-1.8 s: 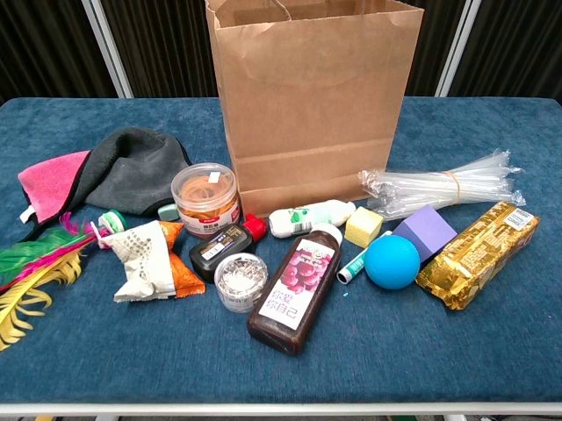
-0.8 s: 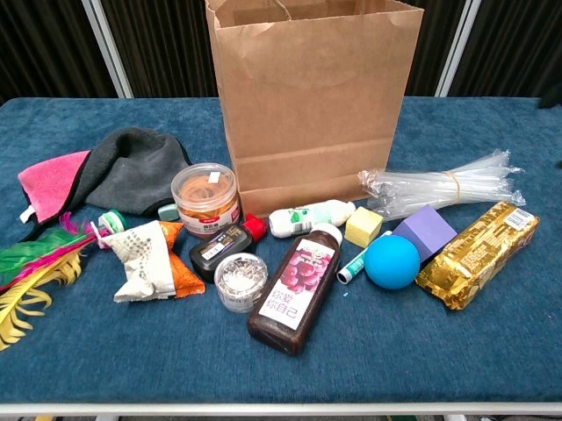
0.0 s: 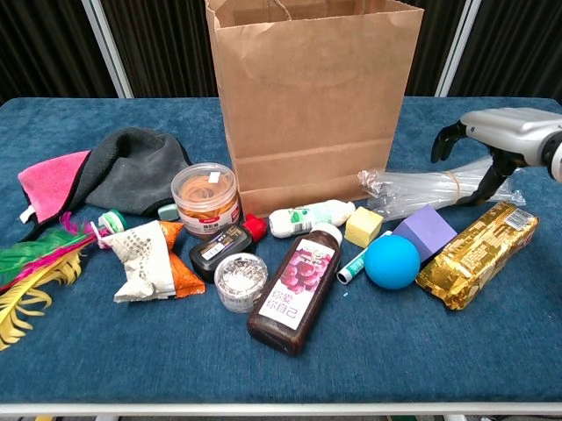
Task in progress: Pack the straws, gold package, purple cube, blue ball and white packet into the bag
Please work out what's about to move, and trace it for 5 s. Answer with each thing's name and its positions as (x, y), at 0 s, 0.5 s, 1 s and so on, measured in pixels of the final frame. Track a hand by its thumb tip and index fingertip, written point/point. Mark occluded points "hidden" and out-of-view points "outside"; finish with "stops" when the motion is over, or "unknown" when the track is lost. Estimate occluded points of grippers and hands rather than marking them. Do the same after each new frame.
bundle of clear wrapped straws: (442, 187) (447, 196) (488, 110) hidden hidden hidden (292, 7) (265, 14) (270, 18) stops
right robot hand: (458, 203)/(434, 160) (450, 215)/(430, 178) (492, 136)/(488, 86) outside outside outside outside outside outside outside (530, 248)/(460, 177)

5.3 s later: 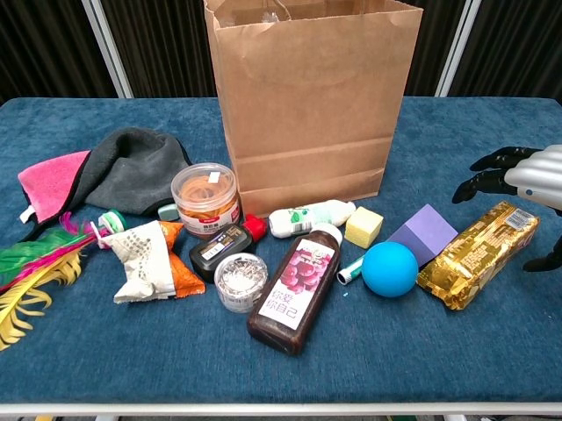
bundle of clear wrapped straws: (270, 18) (270, 18) (270, 18) (270, 18) (270, 18) (270, 18) (270, 18) (267, 18) (251, 18) stops
gold foil package: (479, 254) (479, 254) (509, 226) (540, 65) hidden hidden (351, 4) (365, 4) hidden hidden hidden
right robot hand: (524, 268)/(454, 201) (507, 274)/(454, 222) (532, 238)/(500, 199) outside outside outside outside outside outside outside (522, 141)/(487, 76)

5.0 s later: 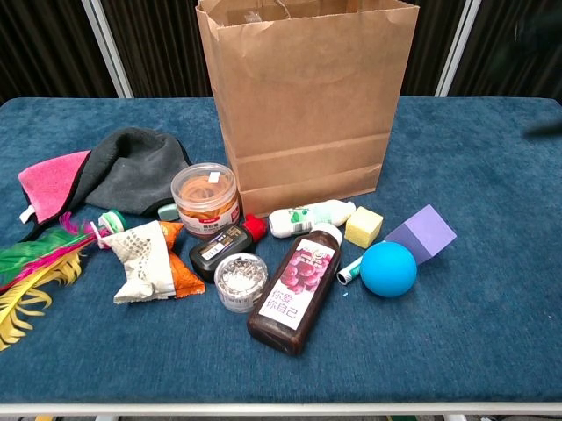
purple cube: (421, 235) (421, 235) (421, 235) (423, 224) (431, 101) hidden (309, 2) hidden hidden hidden hidden
right robot hand: (524, 134)/(492, 70) (490, 242)/(427, 165) (459, 261)/(406, 201) (444, 245)/(408, 204) outside outside outside outside outside (510, 165)/(478, 100) (457, 266)/(426, 208)

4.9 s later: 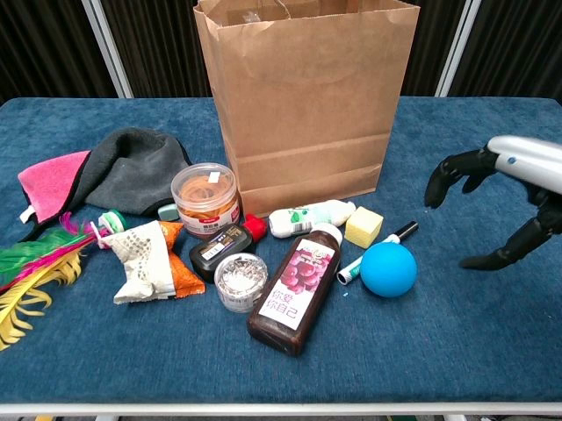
blue ball: (389, 269) (388, 269) (384, 269) (380, 271) (385, 266) (393, 268) (389, 261) (389, 226) (397, 125) hidden hidden
right robot hand: (461, 264)/(430, 206) (433, 279)/(401, 223) (412, 294)/(379, 240) (392, 298)/(362, 246) (390, 296)/(362, 247) (399, 297)/(369, 249) (393, 290)/(367, 244) (391, 256)/(365, 204) (400, 163)/(370, 99) outside outside

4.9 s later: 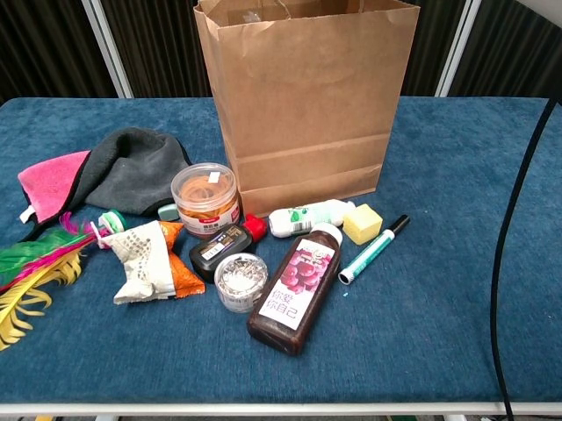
white and orange snack packet: (152, 262) (152, 262) (152, 262) (152, 262) (152, 262) (152, 262) (152, 262) (153, 263) (140, 264) (131, 235) (103, 131)
left robot hand: outside outside outside (0, 241)/(10, 161) (54, 276)/(113, 197) (95, 281)/(167, 219) (108, 296)/(180, 249) (120, 294)/(185, 260) (123, 282)/(166, 264) (128, 253)/(160, 231) (99, 153)/(131, 122)

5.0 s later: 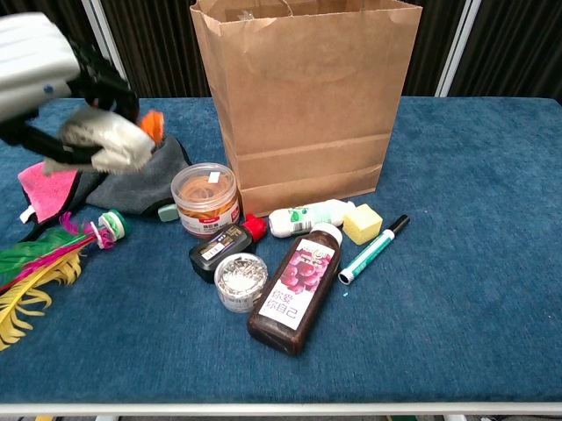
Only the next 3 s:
white and orange snack packet: (105, 138) (63, 36) hidden hidden hidden hidden hidden
robot's left hand: (107, 132) outside outside outside outside outside outside

